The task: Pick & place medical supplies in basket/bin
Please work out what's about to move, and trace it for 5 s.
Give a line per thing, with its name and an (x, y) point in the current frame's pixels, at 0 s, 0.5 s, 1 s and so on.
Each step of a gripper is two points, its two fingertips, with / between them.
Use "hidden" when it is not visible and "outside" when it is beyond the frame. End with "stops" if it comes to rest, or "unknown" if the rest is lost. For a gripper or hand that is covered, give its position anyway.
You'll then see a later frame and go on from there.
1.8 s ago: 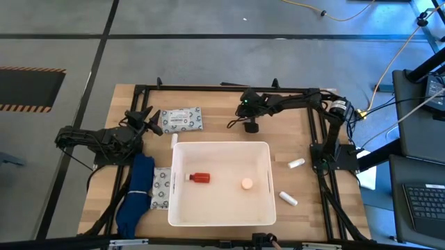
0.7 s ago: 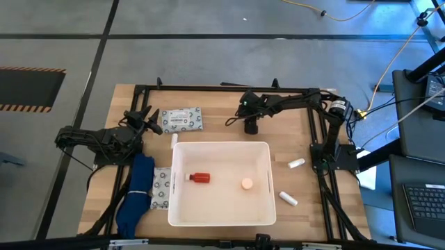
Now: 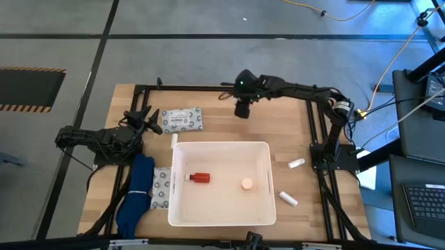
white plastic bin: (222, 183) (222, 183) (222, 183) (218, 184) (212, 185) (209, 187) stops
pink bottle with white cap: hidden (220, 106) (210, 142) (198, 157) (193, 160) (193, 161) (193, 160) (194, 157) (195, 159) hidden (191, 176)
red bottle with white cap: (198, 178) (198, 178) (198, 178) (196, 178) (192, 177) (191, 176) (190, 176) (189, 177) (188, 181) stops
round beige bandage roll: (247, 183) (247, 183) (247, 183) (245, 184) (241, 187) (239, 188) (238, 189) (238, 190) stops
robot's right gripper: (235, 105)/(237, 99) (213, 112)/(214, 104) (205, 148)/(205, 138) (193, 164)/(193, 155) (188, 164)/(188, 155) (190, 164)/(187, 157) (190, 159)/(188, 151) (189, 160)/(188, 151) (189, 159)/(188, 150) (186, 161)/(187, 151) (184, 183)/(184, 173)

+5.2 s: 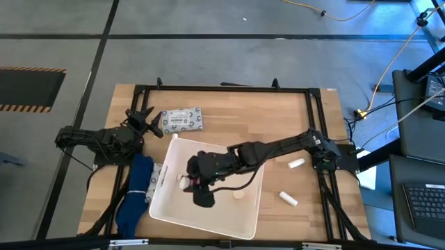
white plastic bin: (208, 187) (208, 187) (208, 187) (208, 187) (208, 187) (208, 187) (209, 185) (210, 182) (211, 178) (213, 175) (214, 173)
pink bottle with white cap: (190, 183) hidden hidden hidden hidden (197, 208) (200, 212) (202, 209) (204, 206) (206, 204) (207, 203)
red bottle with white cap: (188, 181) hidden hidden hidden hidden (190, 175) (191, 172) (191, 171) (191, 169) stops
round beige bandage roll: (238, 193) (238, 193) (238, 193) (238, 193) (238, 193) (238, 193) hidden hidden (241, 181) (241, 179) (241, 177)
robot's left gripper: (155, 107)/(162, 111) (155, 107)/(162, 111) (157, 108)/(163, 113) (157, 108)/(163, 113) (157, 108)/(163, 113) (164, 114)/(169, 120) (168, 118)/(172, 126) stops
robot's right gripper: (184, 190)/(185, 181) (181, 199)/(183, 191) (184, 187)/(186, 180) (183, 185)/(186, 175) (180, 190)/(182, 177) (207, 202)/(206, 186) (240, 184)/(242, 168) (236, 171)/(239, 156) (234, 160)/(237, 145) (233, 151)/(237, 137) (238, 162)/(243, 148)

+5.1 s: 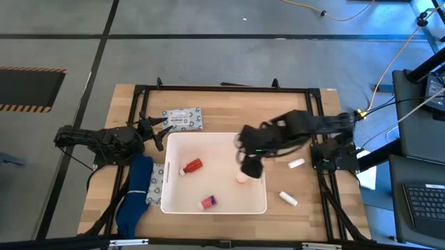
white gauze roll: (288, 199) (288, 199) (288, 199) (288, 199) (289, 199) hidden (270, 190) (236, 138) hidden hidden hidden
robot's right gripper: (243, 163)/(249, 149) (288, 190)/(293, 175) (291, 201)/(296, 188) (286, 204)/(291, 192) (288, 200)/(292, 192) (292, 218)/(293, 216) (268, 191)/(268, 188) (225, 149)/(225, 146) (218, 179)/(218, 176) (220, 184)/(220, 182) (220, 186)/(221, 181)

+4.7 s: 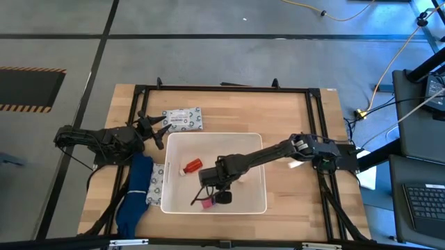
robot's right gripper: (220, 185)/(220, 181) (220, 187)/(221, 181) (220, 189)/(221, 181) (229, 182)/(229, 173) (270, 185)/(270, 175) (293, 178)/(295, 170) (297, 175)/(300, 167) (293, 175)/(296, 166) (293, 173)/(293, 155) (300, 166)/(303, 149) (300, 170)/(300, 154)

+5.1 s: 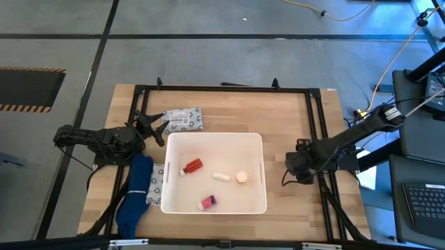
white gauze roll: hidden hidden hidden hidden (261, 130) (220, 151) hidden hidden hidden hidden hidden
robot's left gripper: (164, 114)/(170, 120) (164, 114)/(170, 120) (164, 114)/(170, 120) (165, 115)/(171, 122) (165, 115)/(171, 122) (166, 116)/(171, 122) (167, 117)/(172, 124) (167, 117)/(172, 124) (163, 111)/(168, 118) (154, 101)/(160, 109) (152, 104)/(158, 111)
robot's right gripper: (298, 172)/(298, 156) (296, 173)/(296, 163) (294, 170)/(295, 167) (294, 166)/(295, 163) (258, 136)/(259, 132) (221, 157)/(221, 153) (229, 180)/(229, 176) (234, 181)/(234, 177) (236, 183)/(237, 174) (230, 180)/(231, 170) (237, 162)/(240, 152)

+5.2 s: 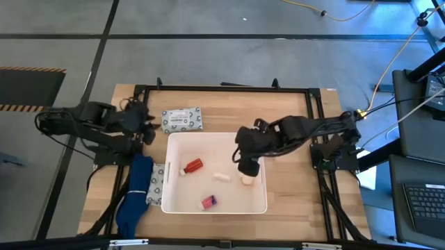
white gauze roll: hidden hidden hidden hidden hidden hidden hidden hidden hidden (185, 117) (202, 142)
robot's left gripper: (155, 118)/(160, 124) (154, 122)/(162, 123) (155, 128)/(163, 129) (157, 122)/(165, 120) (162, 129)/(170, 128) (169, 133)/(176, 133) (170, 140)/(178, 139) (171, 138)/(175, 138) (165, 128)/(168, 127) (184, 101)/(185, 103) (206, 141)/(205, 144)
robot's right gripper: (240, 155)/(243, 145) (239, 145)/(243, 135) (255, 126)/(261, 117) (272, 112)/(278, 103) (278, 106)/(284, 97) (278, 106)/(284, 96) (278, 105)/(284, 96) (277, 104)/(284, 96) (277, 104)/(284, 96) (275, 104)/(282, 96) (263, 109)/(269, 101)

